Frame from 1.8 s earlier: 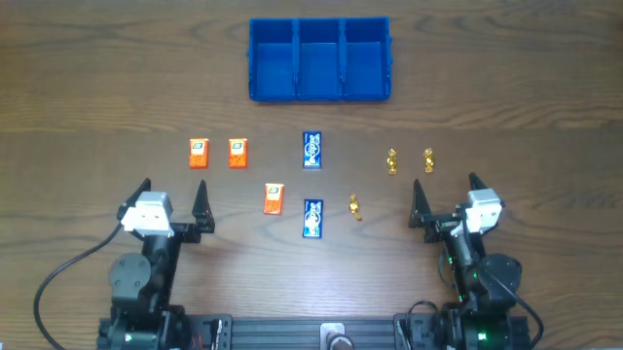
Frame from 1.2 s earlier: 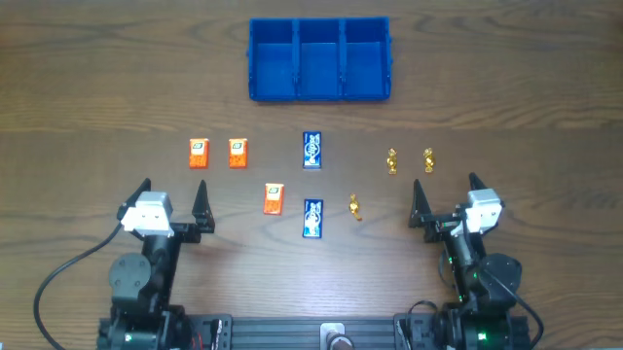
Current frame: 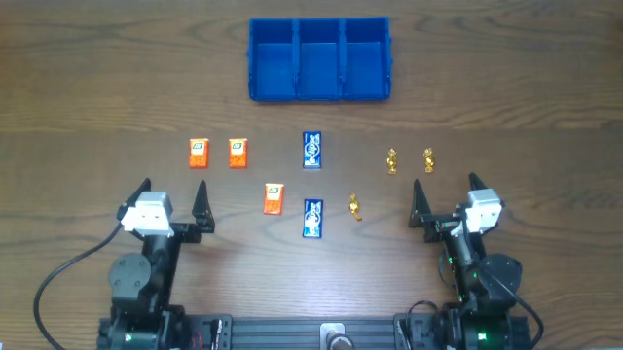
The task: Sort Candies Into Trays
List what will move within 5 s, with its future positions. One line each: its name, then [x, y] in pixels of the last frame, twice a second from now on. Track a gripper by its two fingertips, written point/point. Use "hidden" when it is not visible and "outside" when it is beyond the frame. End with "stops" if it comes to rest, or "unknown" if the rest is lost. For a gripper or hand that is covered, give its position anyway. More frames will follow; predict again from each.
orange Tic Tac box: [199, 153] [199, 153] [199, 153] [199, 153] hidden hidden [198, 149] hidden hidden [274, 77] [274, 77]
robot's left gripper: [156, 173]/[209, 180] [156, 173]/[208, 180] [143, 170]/[197, 173] [181, 134]/[226, 140] [183, 144]/[224, 147] [193, 145]/[215, 147] [194, 101]/[209, 102] [270, 25]/[286, 27] [258, 43]/[298, 45] [212, 95]/[262, 96] [225, 147]/[265, 147]

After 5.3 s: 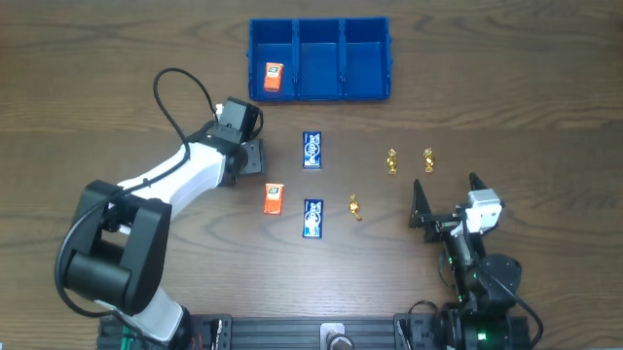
robot's left gripper: [234, 151]/[262, 150] [244, 138]/[258, 138] [265, 41]/[280, 40] [268, 43]/[287, 43] [252, 72]/[306, 77] [264, 192]/[305, 195] [265, 199]/[299, 200] [277, 197]/[291, 197] [261, 9]/[280, 7] [270, 39]/[285, 38] [272, 39]/[287, 39]

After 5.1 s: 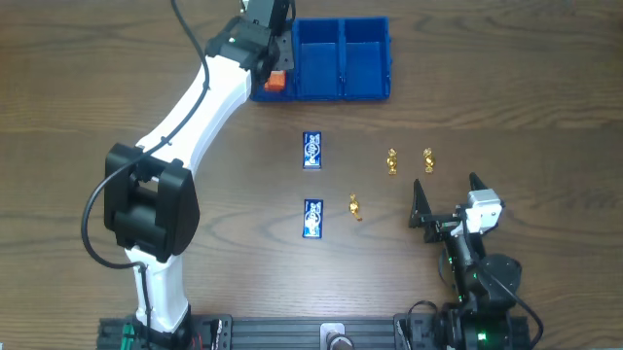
robot's left gripper: [267, 39]/[291, 39] outside [88, 140]/[157, 139] [142, 171]/[196, 174] [149, 174]/[201, 178] stops
robot's right gripper: [418, 181]/[469, 174] [419, 180]/[469, 174] [419, 180]/[469, 174] [419, 180]/[469, 174] [419, 180]/[469, 174] [414, 178]/[462, 168] [396, 171]/[441, 165] [323, 191]/[369, 184] [292, 227]/[337, 223] [296, 222]/[334, 222] [304, 218]/[320, 218]

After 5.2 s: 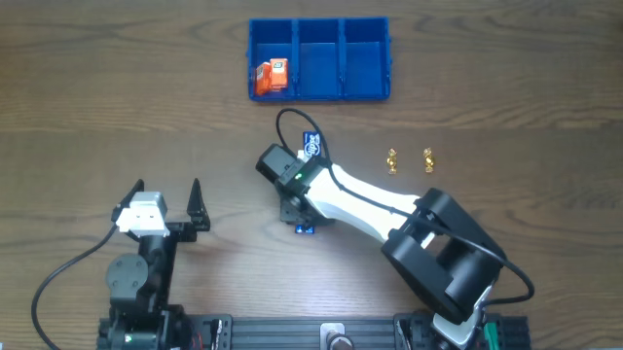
blue gum pack: [306, 215] [310, 162] [315, 110] [319, 57] hidden [317, 75] stops
robot's right gripper: [299, 214]/[313, 214] [310, 129]/[327, 129] [325, 38]/[339, 38] [314, 48]/[329, 47] [303, 66]/[333, 63] [297, 130]/[330, 126] [299, 147]/[330, 144] [304, 153]/[322, 152] [304, 147]/[317, 147] [321, 17]/[338, 17] [313, 54]/[327, 53]

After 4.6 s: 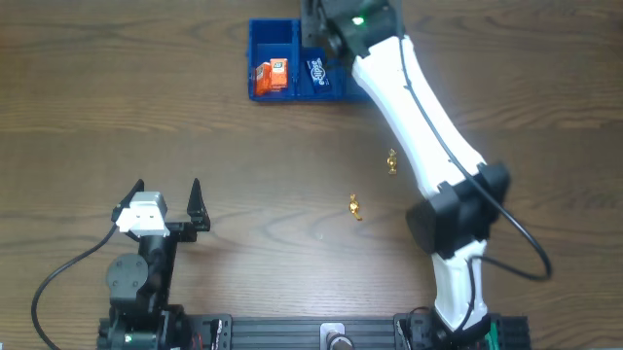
robot's right gripper: [319, 19]/[335, 18] [313, 54]/[326, 52] [304, 56]/[336, 54] [351, 57]/[404, 56] [337, 196]/[378, 194] [337, 206]/[375, 205] [342, 204]/[366, 204] [347, 203]/[362, 204] [351, 203]/[357, 203] [379, 74]/[386, 75] [365, 48]/[371, 48]

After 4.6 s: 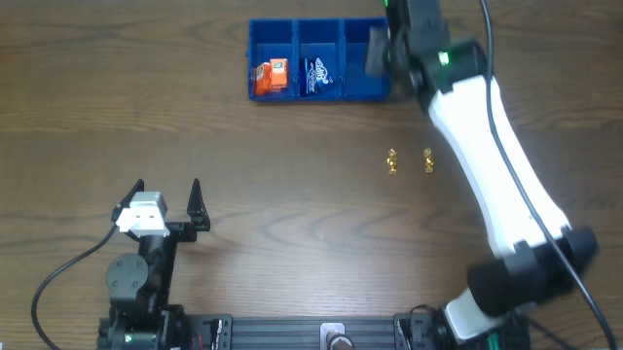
gold-wrapped candy: [391, 161] [391, 161] [391, 161] [391, 161] hidden hidden hidden hidden hidden hidden [365, 57]
robot's right gripper: [379, 42]/[386, 43] [364, 47]/[372, 47] [363, 48]/[388, 48] [388, 133]/[413, 134] [380, 159]/[403, 160] [383, 160]/[399, 160] [383, 149]/[390, 149] [364, 25]/[374, 25] [358, 48]/[382, 48] [400, 83]/[430, 83] [423, 153]/[450, 156]

